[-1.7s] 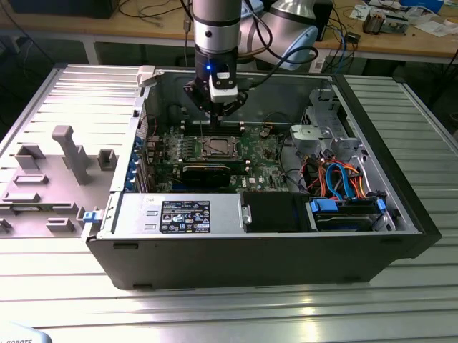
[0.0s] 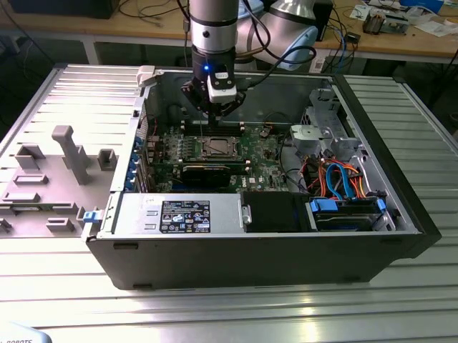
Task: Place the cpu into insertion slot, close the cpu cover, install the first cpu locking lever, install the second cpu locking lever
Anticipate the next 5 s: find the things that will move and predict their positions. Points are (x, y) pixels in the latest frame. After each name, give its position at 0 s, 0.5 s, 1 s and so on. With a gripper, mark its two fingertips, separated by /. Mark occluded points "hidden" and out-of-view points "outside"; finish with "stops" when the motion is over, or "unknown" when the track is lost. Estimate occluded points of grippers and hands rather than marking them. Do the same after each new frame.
gripper: (213, 127)/(213, 127) (213, 127)/(213, 127) (211, 127)/(211, 127) (210, 127)/(210, 127) (210, 127)/(210, 127) (210, 127)/(210, 127) (210, 127)/(210, 127) (209, 128)/(208, 128) (204, 128)/(203, 128) stops

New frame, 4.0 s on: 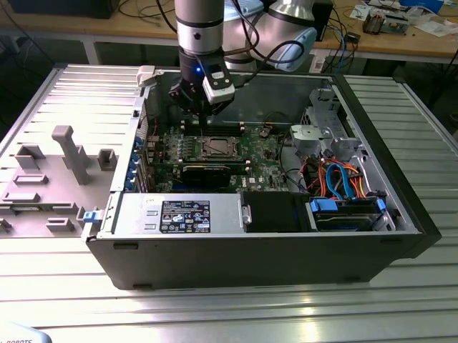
gripper: (204, 128)/(203, 128) (203, 128)/(203, 128) (203, 128)/(203, 128) (203, 128)/(203, 128) (202, 128)/(202, 128) (200, 128)/(199, 128) (197, 128)/(197, 128) (194, 127)/(194, 127) (194, 124)/(194, 124) (194, 121)/(194, 121) (195, 120)/(194, 120)

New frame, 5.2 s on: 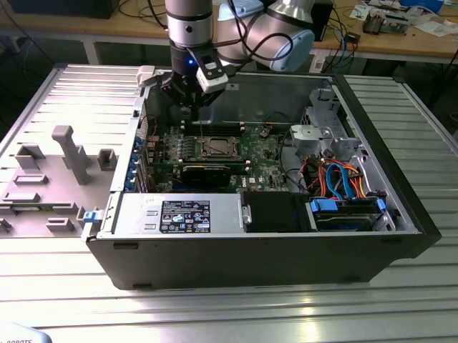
metal CPU locking lever: (200, 124) (204, 125) (212, 128) stops
gripper: (195, 120)/(195, 120) (198, 120)/(198, 120) (201, 120)/(201, 120) (202, 120)/(202, 120) (208, 124)/(208, 124) (212, 126)/(211, 126) (212, 126)/(212, 126) stops

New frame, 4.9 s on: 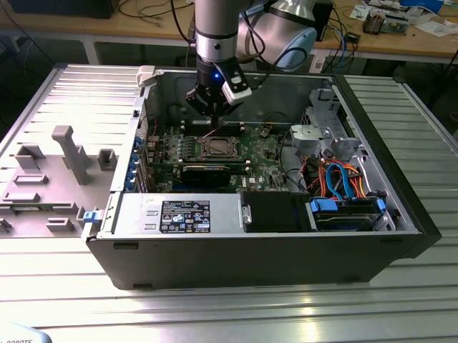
gripper: (215, 128)/(214, 128) (216, 128)/(216, 128) (217, 128)/(217, 128) (219, 129)/(219, 129) (221, 130)/(221, 130) (222, 130)/(222, 130) (224, 131)/(223, 131) (224, 132)/(224, 132) stops

